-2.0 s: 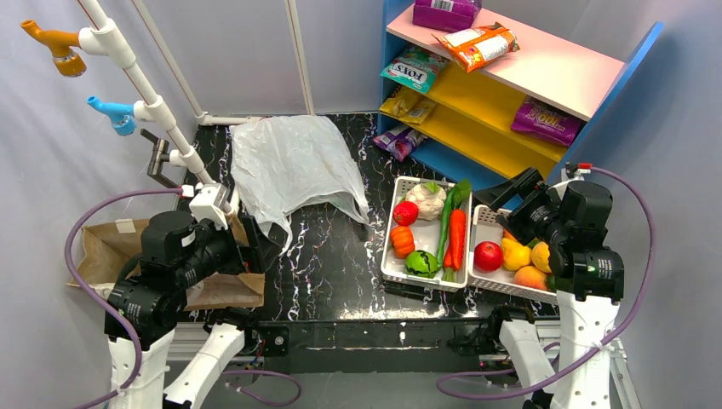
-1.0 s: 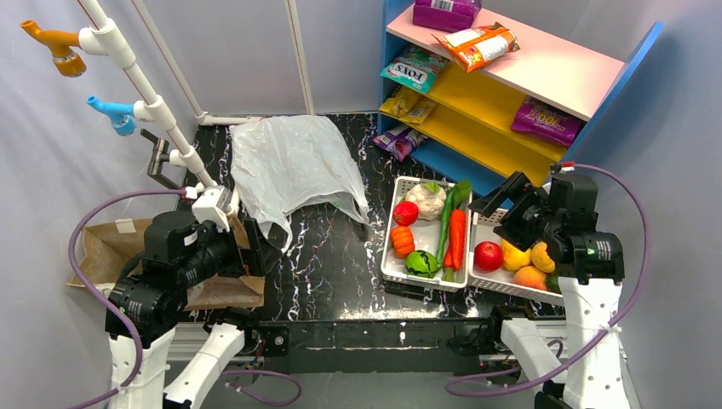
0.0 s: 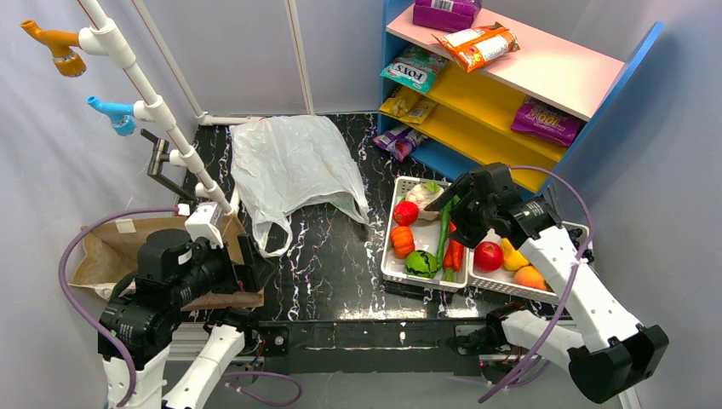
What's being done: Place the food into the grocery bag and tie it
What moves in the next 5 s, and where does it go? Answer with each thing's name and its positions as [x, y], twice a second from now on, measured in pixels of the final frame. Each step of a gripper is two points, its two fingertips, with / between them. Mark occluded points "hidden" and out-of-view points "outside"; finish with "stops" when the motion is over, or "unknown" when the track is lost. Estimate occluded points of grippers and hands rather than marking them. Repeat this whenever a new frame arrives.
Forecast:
red strawberry: [405, 214] [405, 214] [405, 214] [405, 214] [408, 199] [415, 189] [428, 197] [440, 205] [443, 206] [442, 205] [432, 201]
robot's left gripper: [240, 263]/[274, 265] [234, 266]/[269, 268] [229, 266]/[265, 268] [230, 262]/[267, 264] [234, 233]/[271, 235] [272, 200]/[302, 217] [288, 196]/[306, 213] [294, 198]/[308, 211] [294, 193]/[304, 202] [299, 192]/[299, 192] [315, 162]/[315, 162]
robot's right gripper: [427, 207]/[448, 234] [413, 201]/[429, 230] [404, 205]/[419, 232] [403, 205]/[413, 221] [403, 187]/[417, 202] [411, 183]/[428, 194] [424, 195]/[442, 204] [434, 204]/[454, 212] [436, 203]/[457, 211] [434, 201]/[455, 209] [421, 194]/[439, 202]

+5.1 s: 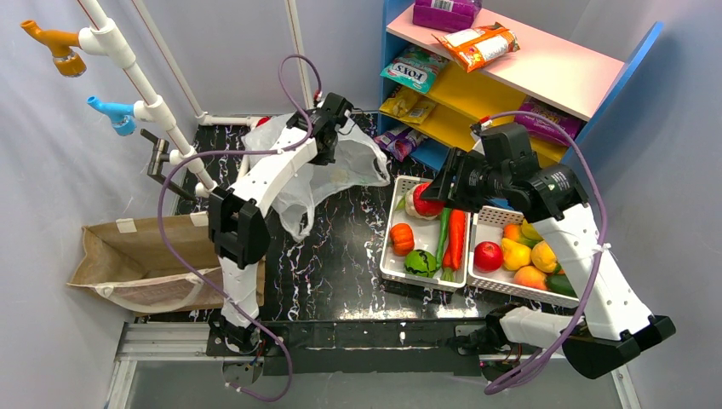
white plastic bag: [311, 164] [328, 175] [337, 189] [349, 198] [353, 202] [355, 202] [354, 205] [348, 211] stops
red strawberry: [429, 200] [417, 184] [405, 176] [393, 175] [387, 175] hidden hidden hidden hidden hidden hidden
robot's left gripper: [314, 161]/[314, 161] [327, 157]/[327, 157] [340, 165]/[340, 165] [351, 169]/[351, 169] [357, 170]/[357, 170] [353, 178]/[353, 178] [344, 186]/[344, 186] [333, 188]/[333, 188] stops
robot's right gripper: [423, 195]/[441, 203] [412, 180]/[428, 186] [400, 171]/[415, 178] [388, 163]/[404, 170] [377, 161]/[401, 171] [390, 171]/[416, 177] [414, 204]/[444, 208] [410, 223]/[438, 225] [400, 234]/[426, 235] [392, 234]/[419, 234] [394, 238]/[409, 237]

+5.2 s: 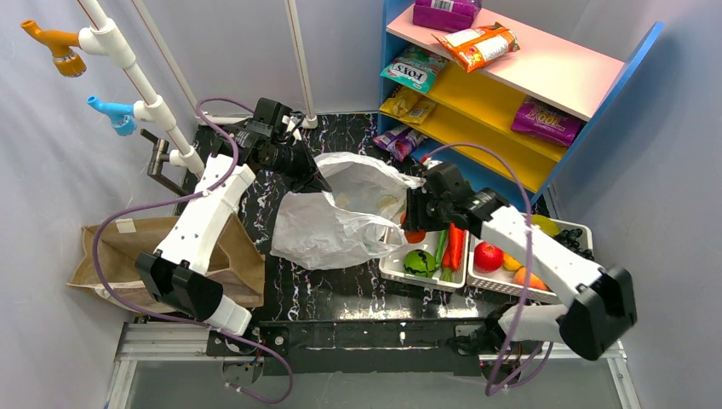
small orange pumpkin: [413, 227] [414, 219] [402, 201] [382, 186] [373, 184] hidden hidden hidden hidden hidden hidden
robot's left gripper: [330, 189]/[330, 189] [331, 186]/[331, 186] [333, 187]/[333, 187] [335, 188]/[335, 188] [337, 188]/[337, 188] [337, 190]/[337, 190] [337, 193]/[337, 193] [335, 200]/[335, 200] [340, 205]/[340, 205] stops
robot's right gripper: [404, 226]/[422, 225] [413, 223]/[430, 221] [397, 197]/[413, 194] [374, 188]/[390, 185] [358, 176]/[375, 174] [352, 172]/[377, 171] [374, 173]/[403, 170] [435, 206]/[472, 205] [463, 232]/[502, 237] [471, 251]/[506, 266] [475, 249]/[506, 268]

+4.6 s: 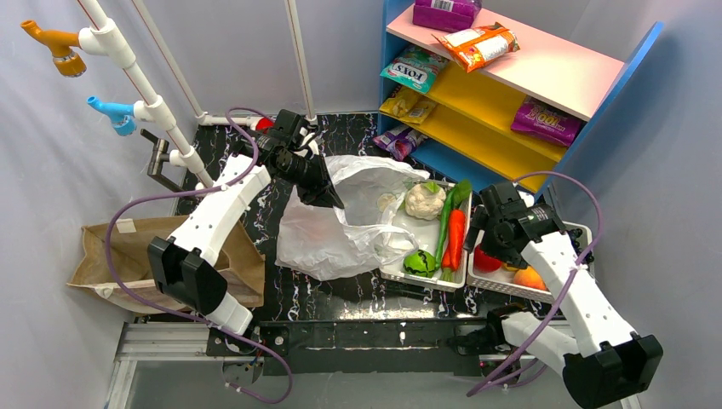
red apple: [487, 256] [487, 256] [487, 256] [487, 256] [489, 252] [490, 247] [491, 232] [473, 209] [434, 185] [395, 179] [367, 182]
robot's right gripper: [472, 250]/[507, 263] [473, 249]/[505, 267] [482, 245]/[509, 270] [482, 243]/[506, 268] [480, 243]/[502, 267] [483, 244]/[502, 263] [487, 233]/[506, 253] [483, 211]/[502, 231] [455, 186]/[473, 202] [403, 166]/[424, 173] [361, 174]/[385, 175]

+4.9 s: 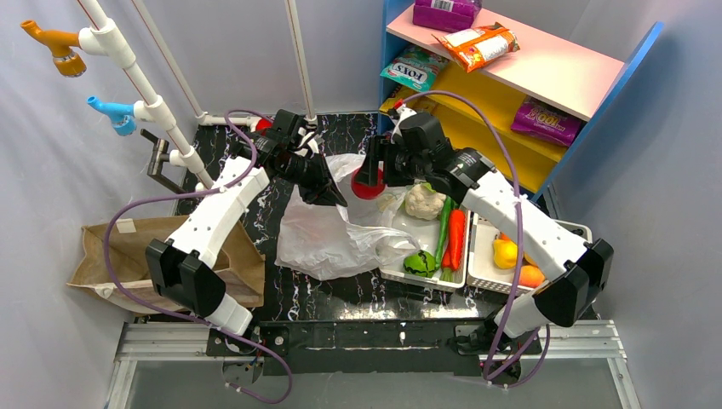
red apple: [368, 182] [362, 185] [358, 188] [355, 193] [365, 208] hidden hidden hidden hidden hidden hidden
robot's right gripper: [357, 176]/[381, 176] [348, 181]/[373, 179] [343, 185]/[369, 182] [345, 189]/[370, 186] [351, 193]/[377, 191] [357, 187]/[387, 187] [402, 197]/[437, 197] [477, 216]/[516, 224] [505, 219]/[541, 234] [512, 227]/[547, 243] [525, 242]/[558, 261]

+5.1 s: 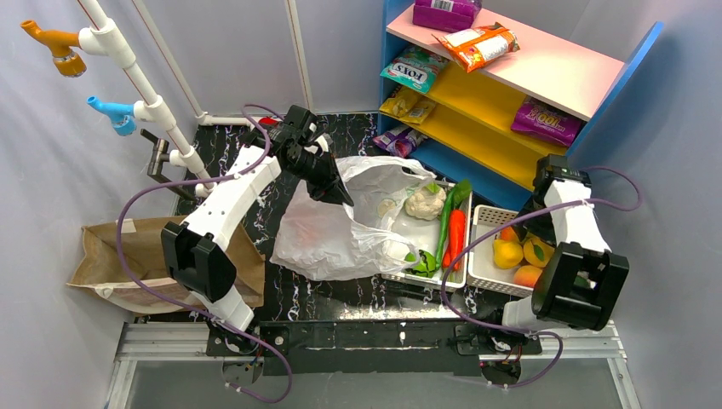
orange with green leaf: [538, 252] [534, 251] [525, 233] [491, 205] [419, 179] [374, 187] [362, 191] [359, 200] [359, 215] stops
yellow lemon: [508, 254] [503, 255] [489, 253] stops
robot's right gripper: [524, 240]/[556, 259] [523, 246]/[545, 260] [513, 222]/[535, 239] [476, 195]/[494, 212] [403, 174]/[421, 183] [360, 191]/[380, 196] [351, 196]/[374, 199] [346, 214]/[371, 217] [360, 184]/[388, 180] [408, 189]/[440, 180] [412, 191]/[430, 184]

